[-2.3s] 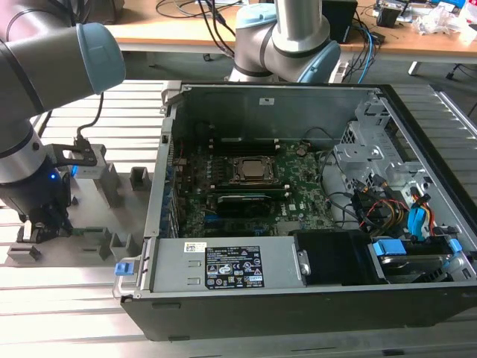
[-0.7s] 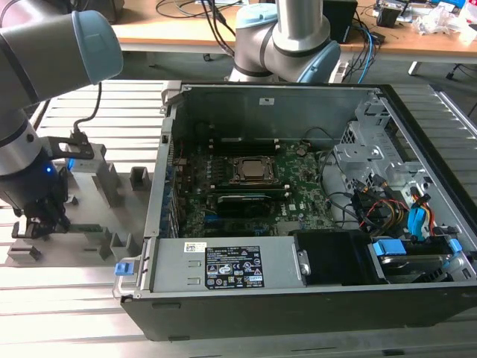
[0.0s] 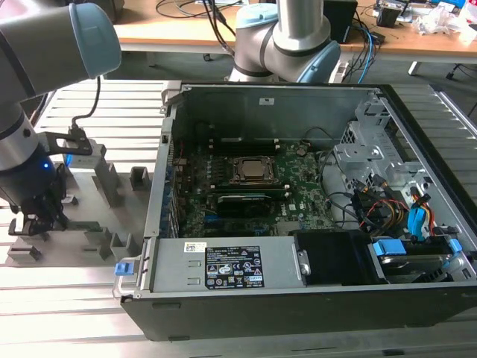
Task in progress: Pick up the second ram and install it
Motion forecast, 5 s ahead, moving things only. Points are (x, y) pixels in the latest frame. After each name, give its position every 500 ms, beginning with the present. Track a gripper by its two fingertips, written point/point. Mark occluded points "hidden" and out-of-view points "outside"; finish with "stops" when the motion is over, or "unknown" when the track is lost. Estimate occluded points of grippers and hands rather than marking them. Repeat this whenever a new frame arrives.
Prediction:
green RAM stick: (56, 225) (54, 223) (52, 221) (51, 219) (49, 217) (47, 214) (45, 210) (42, 207) (40, 203) (38, 200) (34, 196)
gripper: (66, 231)/(65, 233) (64, 229)/(64, 231) (63, 227)/(62, 229) (62, 225)/(61, 228) (61, 224)/(60, 226) (59, 222)/(58, 224) (57, 219)/(56, 221) (53, 214)/(52, 216) (51, 211)/(50, 213) (49, 209)/(48, 211) (46, 205)/(46, 207)

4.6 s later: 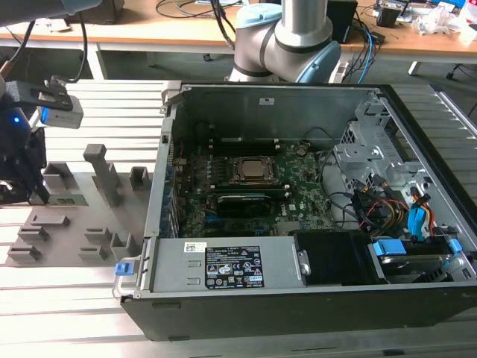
green RAM stick: (37, 200) (34, 195) (31, 191) (29, 188) (27, 185) (26, 183) (24, 181) stops
gripper: (49, 208)/(48, 210) (46, 204)/(45, 206) (42, 200)/(41, 202) (41, 198)/(40, 200) (39, 196)/(38, 198) (38, 194)/(37, 196) (36, 191)/(35, 193) stops

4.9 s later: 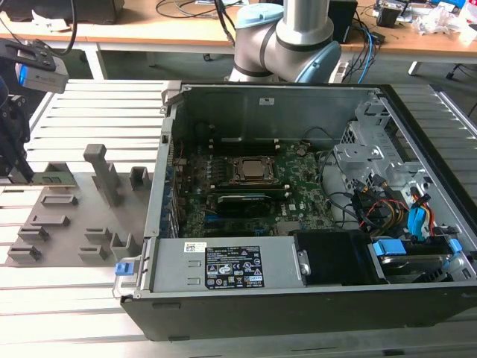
green RAM stick: (22, 178) (21, 177) (20, 175) (18, 173) (17, 172) (15, 170) (13, 167) (11, 165) (9, 163) (6, 159) (3, 155)
gripper: (34, 190)/(33, 192) (34, 190)/(33, 192) (34, 189)/(33, 192) (32, 187)/(31, 189) (30, 184)/(29, 186) (25, 178)/(24, 180) (24, 176)/(23, 178) (24, 175)/(22, 177) (23, 175)/(22, 177) (23, 174)/(22, 176) (19, 170)/(18, 172)

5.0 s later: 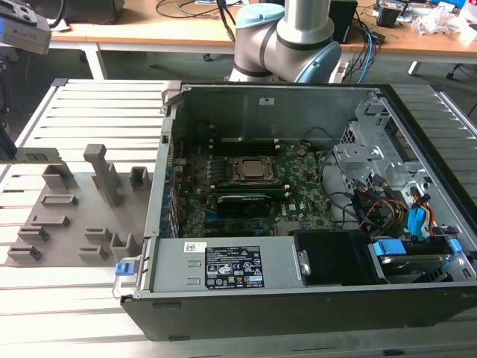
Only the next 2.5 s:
green RAM stick: (3, 155) (1, 147) (1, 141) (5, 139) (8, 136) (12, 133)
gripper: (19, 170)/(18, 172) (17, 164)/(15, 166) (9, 153)/(8, 155) (10, 150)/(9, 152) (11, 149)/(10, 151) (25, 149)/(24, 151)

